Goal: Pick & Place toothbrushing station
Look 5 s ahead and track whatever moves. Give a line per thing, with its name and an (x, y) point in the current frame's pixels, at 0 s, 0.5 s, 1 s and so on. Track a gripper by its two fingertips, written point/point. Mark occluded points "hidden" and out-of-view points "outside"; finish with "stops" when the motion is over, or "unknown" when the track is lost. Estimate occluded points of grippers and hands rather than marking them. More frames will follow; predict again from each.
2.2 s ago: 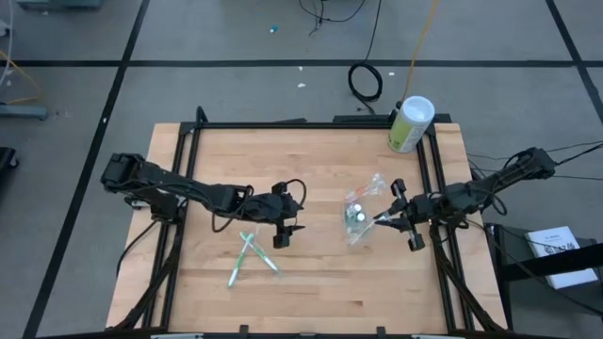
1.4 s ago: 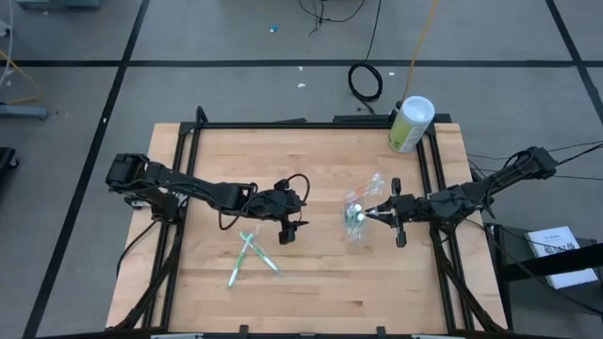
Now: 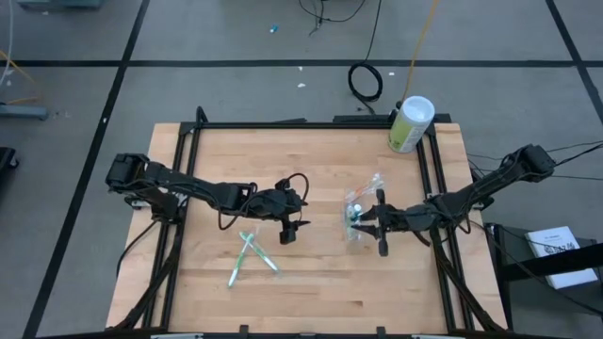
green and white toothbrush: (240, 260) (240, 260) (240, 260) (240, 260) (240, 260) (240, 260) (240, 260) (241, 259) (248, 251) (270, 224) (299, 216)
robot's left gripper: (308, 204)/(310, 221) (308, 204)/(310, 221) (299, 210)/(301, 227) (254, 239)/(261, 252) (230, 265)/(243, 275) (223, 287)/(237, 296) (231, 273)/(244, 283) (233, 274)/(241, 279) (240, 262)/(241, 262) (270, 234)/(271, 235) (308, 209)/(308, 211)
robot's right gripper: (351, 225)/(351, 220) (351, 227)/(351, 211) (365, 212)/(366, 193) (363, 214)/(364, 196) stops

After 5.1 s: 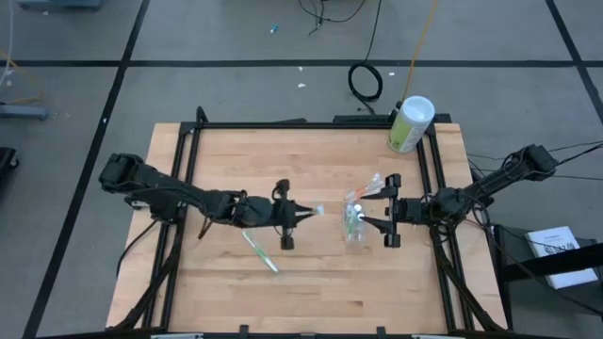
green and white toothbrush: (304, 215) (321, 213) (321, 213) (322, 212) (322, 212) (322, 212) (322, 212) (322, 210) stops
robot's right gripper: (360, 215)/(361, 198) (343, 213)/(346, 192) (334, 220)/(335, 198) (333, 215)/(334, 195) (329, 216)/(330, 196) (324, 216)/(325, 197) (324, 215)/(325, 200) (324, 210)/(326, 200) (325, 204)/(326, 198) stops

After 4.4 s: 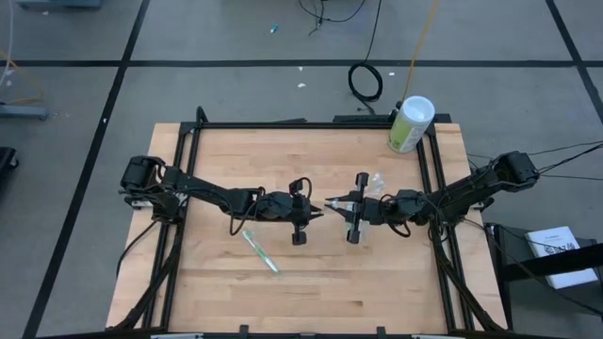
green and white toothbrush: (322, 208) (325, 207) (342, 206) (364, 211) (365, 218) stops
robot's left gripper: (323, 211)/(323, 214) (322, 210)/(323, 214) (317, 207)/(318, 224) (314, 203)/(316, 220) (309, 193)/(313, 209) (309, 193)/(313, 209) (309, 193)/(313, 209) (309, 193)/(313, 209) (309, 193)/(313, 209) (309, 191)/(313, 206) (303, 210)/(304, 225)
robot's right gripper: (325, 203)/(325, 199) (325, 202)/(325, 200) (337, 196)/(337, 194) (366, 201)/(366, 200) (361, 212)/(361, 211) (364, 212)/(364, 211) (362, 217)/(362, 215) (360, 223)/(360, 221) (361, 226)/(362, 214) (370, 218)/(371, 202) (392, 200)/(395, 183)

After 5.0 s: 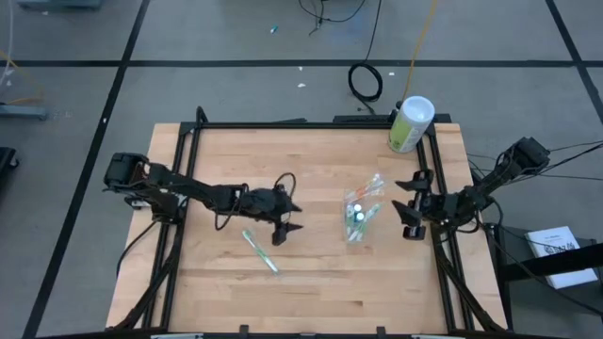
green and white toothbrush: (261, 251) (261, 251) (261, 251) (267, 248) (273, 244) (274, 243) (274, 243) (277, 242) (293, 217) (325, 200) (329, 199)
robot's left gripper: (303, 210)/(304, 225) (245, 227)/(255, 238) (223, 234)/(236, 242) (239, 224)/(251, 233) (271, 205)/(280, 216) (261, 239)/(268, 253) (255, 252)/(264, 265) (258, 251)/(260, 254) (279, 227)/(280, 228) (321, 200)/(321, 200) (330, 199)/(330, 200)
robot's right gripper: (392, 200)/(395, 183) (397, 207)/(400, 189) (394, 210)/(396, 192) (394, 210)/(396, 193) (394, 210)/(396, 192) (393, 209)/(396, 192) (394, 209)/(397, 192) (394, 209)/(396, 192) (392, 208)/(395, 191) (373, 193)/(379, 178) (348, 200)/(351, 180)

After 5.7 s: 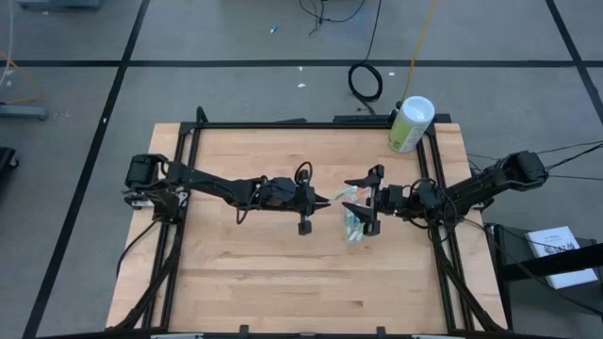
green and white toothbrush: (335, 198) (336, 198) (336, 199) (339, 200) (347, 203) (362, 209) (359, 214) (354, 219) (352, 223) stops
robot's left gripper: (330, 202)/(330, 203) (330, 202)/(331, 204) (331, 203)/(331, 204) (332, 205)/(332, 208) (331, 206)/(331, 222) (317, 198)/(317, 217) stops
robot's right gripper: (343, 201)/(345, 182) (342, 199)/(343, 186) (342, 196)/(343, 188) (342, 195)/(342, 191) (346, 194)/(346, 191) (366, 201)/(366, 198) (363, 205)/(363, 202) (353, 212)/(353, 210) (344, 220)/(344, 219) (342, 222)/(342, 220) (345, 227)/(345, 215)

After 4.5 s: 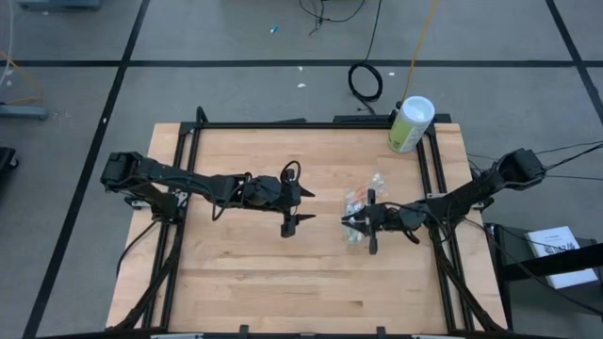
robot's left gripper: (315, 195)/(316, 215) (314, 195)/(315, 215) (312, 193)/(313, 213) (280, 187)/(279, 207) (257, 180)/(257, 200) (239, 177)/(241, 194) stops
robot's right gripper: (342, 222)/(342, 220) (345, 227)/(345, 215) (362, 216)/(361, 203) (373, 211)/(371, 197) (390, 203)/(388, 189) (398, 200)/(397, 185) (393, 204)/(392, 190) (387, 201)/(387, 188) (382, 204)/(383, 191) (381, 209)/(381, 196) (380, 209)/(381, 196)

